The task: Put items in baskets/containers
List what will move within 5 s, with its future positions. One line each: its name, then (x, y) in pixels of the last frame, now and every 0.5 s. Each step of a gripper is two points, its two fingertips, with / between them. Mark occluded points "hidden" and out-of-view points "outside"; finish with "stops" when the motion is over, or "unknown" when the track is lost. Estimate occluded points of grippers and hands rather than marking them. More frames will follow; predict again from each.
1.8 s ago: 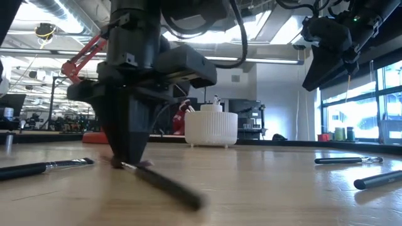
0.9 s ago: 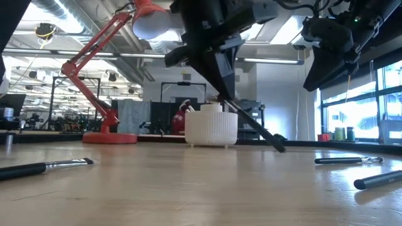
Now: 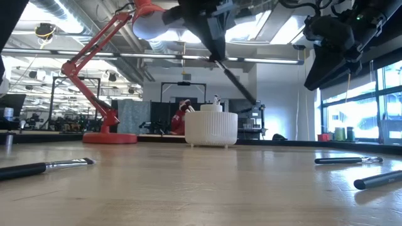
fan makeup brush: (232, 78) (231, 83) (235, 83) (230, 86) (212, 93) (198, 99) (195, 103) (193, 108) (201, 110) (214, 112) (214, 112)
robot's left gripper: (220, 58)/(221, 58) (222, 63)/(222, 63) (233, 52)/(233, 53) (212, 73)/(212, 73) (198, 72)/(198, 72) (192, 79)/(193, 79) (193, 84)/(193, 85) (193, 88)/(198, 91) (191, 80)/(196, 84) (188, 86)/(194, 89) (165, 84)/(174, 83)

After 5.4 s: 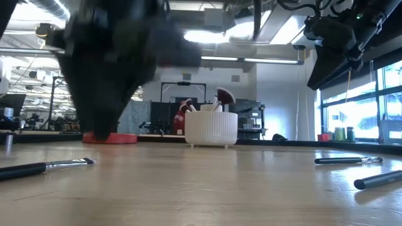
angled black makeup brush: (38, 168) (33, 168) (25, 168) (17, 169) (9, 169) stops
black and silver makeup brush: hidden hidden hidden hidden hidden hidden (16, 144) (87, 110) (166, 80) (187, 89) (204, 98)
robot's left gripper: (89, 131)/(99, 138) (79, 156)/(85, 166) (57, 150)/(59, 159) (43, 143)/(43, 149) (18, 110)/(25, 112) outside outside (126, 78)/(126, 78) (208, 43)/(209, 43) (210, 69)/(211, 69) (204, 85)/(206, 86)

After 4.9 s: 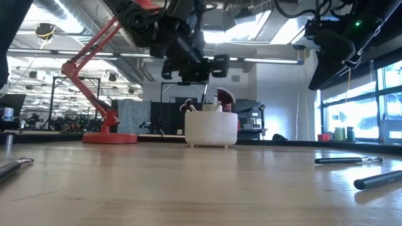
angled black makeup brush: (9, 169) (9, 169) (9, 169) (9, 169) (9, 169) (31, 169) (120, 120) (171, 89) (182, 92) (190, 97) (195, 113)
black and silver makeup brush: (203, 97) (206, 105) (209, 114) stops
robot's left gripper: (206, 82)/(208, 82) (214, 84)/(221, 83) (193, 85)/(196, 80) (70, 103)/(40, 100) (40, 155)/outside (28, 168)/(10, 170) (107, 118)/(106, 118) (166, 67)/(165, 67) (168, 73)/(168, 73) (180, 78)/(179, 78) (182, 85)/(180, 86)
robot's right gripper: (310, 89)/(313, 89) (308, 88)/(311, 88) (309, 88)/(311, 89) (307, 87)/(310, 88) (302, 84)/(304, 85) stops

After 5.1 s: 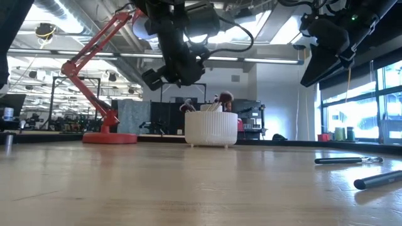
slim black makeup brush: (349, 161) (349, 161) (348, 161) (348, 161) (347, 161) (294, 117) (258, 84) (241, 86) (227, 98) (218, 105) (214, 108)
robot's left gripper: (183, 85)/(180, 87) (187, 80)/(186, 86) (209, 100)/(210, 101) (209, 113)/(210, 115) (183, 111)/(184, 114) (150, 122)/(152, 125) (144, 133)/(146, 136) (141, 135)/(143, 138) stops
robot's right gripper: (302, 84)/(304, 85) (302, 84)/(304, 85) (319, 97)/(319, 99) (386, 150)/(374, 148) (389, 172)/(381, 169) (322, 126)/(322, 126) (264, 62)/(264, 62) (252, 73)/(252, 73) (242, 86)/(241, 86) (230, 88)/(229, 87) (231, 76)/(229, 71)

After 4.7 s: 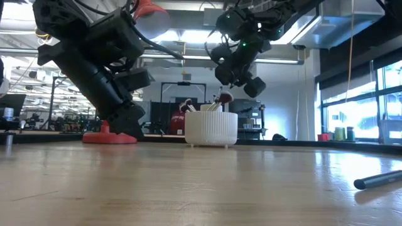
slim black makeup brush: (387, 178) (387, 178) (387, 178) (387, 178) (361, 160) (319, 130) (276, 99) (255, 87) (231, 90) (224, 98) (217, 102)
robot's right gripper: (232, 87)/(228, 83) (238, 69)/(237, 64) (298, 93)/(292, 97) outside/(374, 125) outside (383, 165)/(380, 165) (285, 80)/(285, 80) (267, 69)/(266, 69) (247, 73)/(247, 73) (239, 82)/(239, 82) (229, 87)/(225, 82)

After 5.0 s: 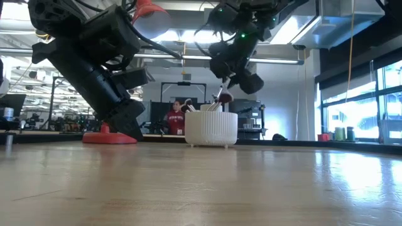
slim black makeup brush: (217, 102) (213, 111) stops
robot's left gripper: (139, 137)/(142, 139) (137, 138)/(140, 140) (145, 89)/(147, 89) (124, 26)/(126, 26) (112, 56)/(112, 54) (103, 15)/(102, 12) (87, 4)/(84, 0) (95, 19)/(91, 16) (99, 39)/(94, 36) (105, 51)/(101, 48) (105, 35)/(101, 32)
robot's right gripper: (229, 87)/(225, 82) (241, 65)/(243, 63) (265, 30)/(264, 30) outside (307, 11)/(307, 11) (320, 17)/(320, 17) (322, 23)/(322, 24) (320, 30)/(319, 31) (321, 40)/(320, 40) (323, 46)/(323, 46) (333, 26)/(332, 27)

